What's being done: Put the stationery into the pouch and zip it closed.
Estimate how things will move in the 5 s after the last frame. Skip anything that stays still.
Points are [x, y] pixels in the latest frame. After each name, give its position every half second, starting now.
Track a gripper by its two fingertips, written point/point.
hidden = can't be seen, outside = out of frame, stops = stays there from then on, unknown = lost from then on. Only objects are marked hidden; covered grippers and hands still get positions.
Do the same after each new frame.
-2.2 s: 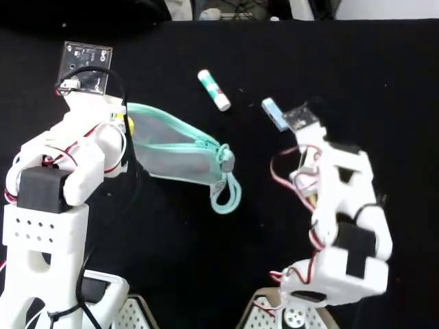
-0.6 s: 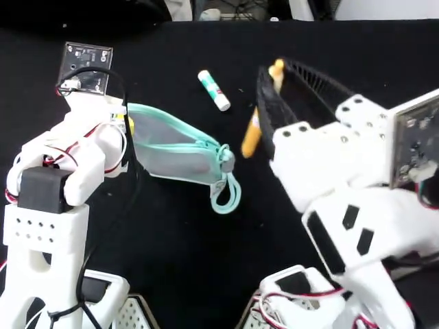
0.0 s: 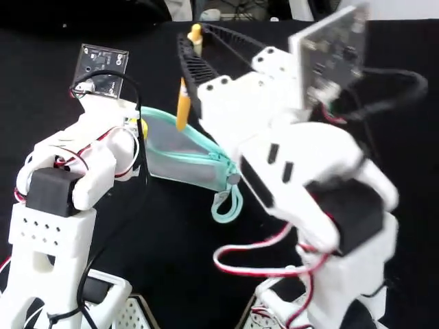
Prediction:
mesh pouch with mint zipper: [183, 151] [183, 151] [183, 151] [183, 151] [170, 143] [152, 140] [138, 139] [132, 141] [128, 143] stops
orange pen: [188, 79] [184, 110] [183, 130] [181, 163] [178, 164] [166, 156] [154, 153] [147, 155] [143, 156] stops
green and white glue stick: hidden hidden [214, 90] [214, 90] [214, 90] [214, 90] [214, 91] [213, 91] [215, 90] [233, 83] [260, 66]
left gripper: [140, 131]/[145, 131] [140, 131]/[145, 131] [140, 131]/[145, 131] [140, 131]/[145, 131] [119, 128]/[124, 128] [88, 129]/[93, 128] [68, 132]/[74, 130] [68, 136]/[73, 134] [67, 138]/[73, 136] stops
right gripper: [182, 36]/[201, 25] [174, 75]/[190, 66] [172, 99]/[199, 81] [208, 78]/[237, 63] [269, 87]/[297, 81] [267, 94]/[294, 89] [246, 97]/[271, 91] [223, 100]/[244, 92] [213, 100]/[228, 93] [230, 92]/[244, 85] [255, 73]/[270, 68]

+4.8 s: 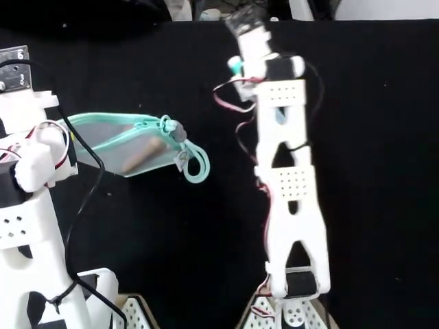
mesh pouch with mint zipper: [128, 143] [127, 143] [132, 146] [135, 149] stops
orange pen: [143, 156] [143, 156] [147, 161] [147, 165] stops
green and white glue stick: [244, 79] [286, 46] [293, 101] [297, 175] [296, 201] [294, 202] [294, 204] [297, 207] [299, 209] [306, 200] [292, 166]
left gripper: [67, 138]/[72, 136] [67, 140]/[72, 138] [78, 136]/[84, 135] [85, 136]/[90, 134] [86, 136]/[92, 134] stops
right gripper: [240, 87]/[254, 81] [279, 55]/[297, 50] [285, 114]/[305, 109] [292, 185]/[308, 179] [291, 209]/[305, 204] [289, 213]/[311, 204] [289, 213]/[312, 204] [293, 218]/[312, 209] [296, 222]/[312, 214] [303, 213]/[317, 208] [285, 167]/[304, 160]

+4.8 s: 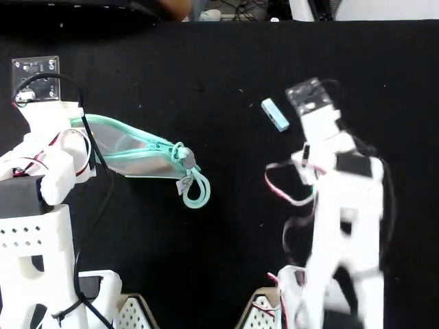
mesh pouch with mint zipper: [136, 151] [140, 151] [148, 152] [158, 153] [159, 151] [158, 149] [158, 148] [154, 149] stops
orange pen: [147, 166] [148, 167] [153, 169] [159, 172] [158, 171] stops
green and white glue stick: [316, 188] [255, 132] [211, 112] [177, 116] [169, 123] [167, 130] [169, 137] [155, 145] [138, 145] stops
left gripper: [86, 136]/[92, 134] [93, 134]/[98, 133] [104, 131]/[110, 131] [120, 128]/[125, 128] [120, 127]/[126, 127] [117, 127]/[122, 127] [118, 127]/[123, 127] [115, 127]/[120, 127] stops
right gripper: [312, 199]/[327, 195] [245, 119]/[269, 106] [196, 90]/[222, 73] [160, 95]/[182, 77] [151, 107]/[171, 90] [149, 120]/[167, 105] [154, 125]/[182, 108] [160, 121]/[193, 102] [208, 77]/[237, 62] [278, 101]/[305, 94] [272, 123]/[295, 113]

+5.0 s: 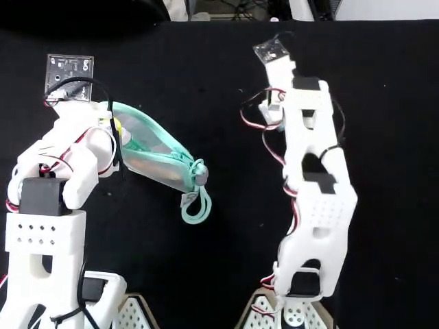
light blue eraser: [275, 114] [279, 115] [284, 125] [293, 146] [292, 187] [289, 210] [290, 212] [291, 214] [293, 213] hidden [237, 120]
right gripper: [272, 123]/[295, 113] [275, 124]/[292, 117] [281, 134]/[294, 128] [290, 156]/[303, 150] [288, 196]/[302, 190] [285, 218]/[300, 211] [286, 220]/[302, 212] [286, 222]/[303, 213] [290, 222]/[304, 215] [300, 201]/[313, 195] [253, 138]/[271, 127]

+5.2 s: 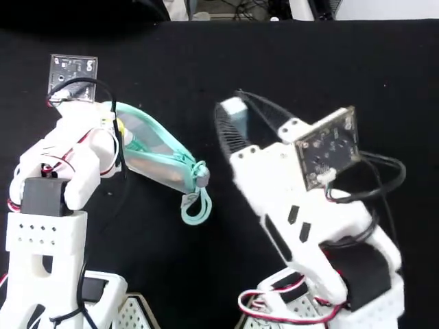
light blue eraser: [237, 120] [170, 120] [152, 121] [159, 130] [165, 137] hidden hidden hidden hidden hidden hidden
right gripper: [218, 106]/[239, 92] [150, 107]/[167, 93] [131, 110]/[147, 95] [142, 120]/[157, 107] [150, 127]/[178, 110] [157, 121]/[185, 103] [179, 141]/[205, 122] [195, 185]/[219, 166] [189, 183]/[212, 164] [192, 187]/[214, 168] [193, 188]/[222, 166]

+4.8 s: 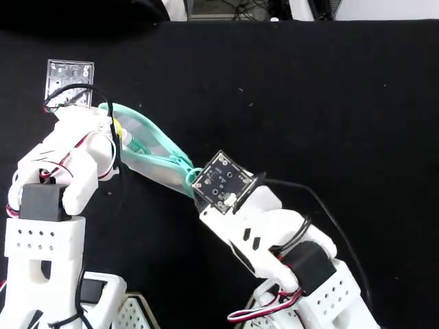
mesh pouch with mint zipper: [154, 152] [154, 151] [153, 152] [156, 153] [156, 147] [155, 135] [172, 144] [186, 158] [187, 176] [198, 162] [202, 164]
orange pen: [154, 171] [154, 171] [154, 171] [156, 171] [159, 170] [160, 162] [173, 171] [185, 182] [185, 192] hidden hidden
green and white glue stick: [137, 147] [137, 147] [137, 147] [138, 148] [139, 143] [138, 141] [159, 149] [182, 161] [206, 177] [211, 169] [213, 171]
light blue eraser: hidden hidden hidden hidden hidden [162, 148] [174, 158] [186, 166] [194, 166] [204, 157] [209, 158]
left gripper: [115, 128]/[120, 128] [115, 128]/[120, 128] [114, 128]/[120, 128] [115, 128]/[121, 128] [112, 120]/[131, 118] [48, 94]/[88, 84] [79, 86]/[113, 77] [109, 85]/[139, 80] [107, 114]/[144, 112] [113, 135]/[150, 134] [152, 115]/[197, 119]
right gripper: [193, 189]/[222, 168] [191, 186]/[221, 162] [191, 188]/[212, 166] [196, 195]/[207, 173] [191, 153]/[201, 141] [190, 121]/[199, 112] [194, 121]/[203, 112] [194, 120]/[205, 110] [186, 103]/[197, 92] [199, 95]/[210, 85] [204, 102]/[215, 92]

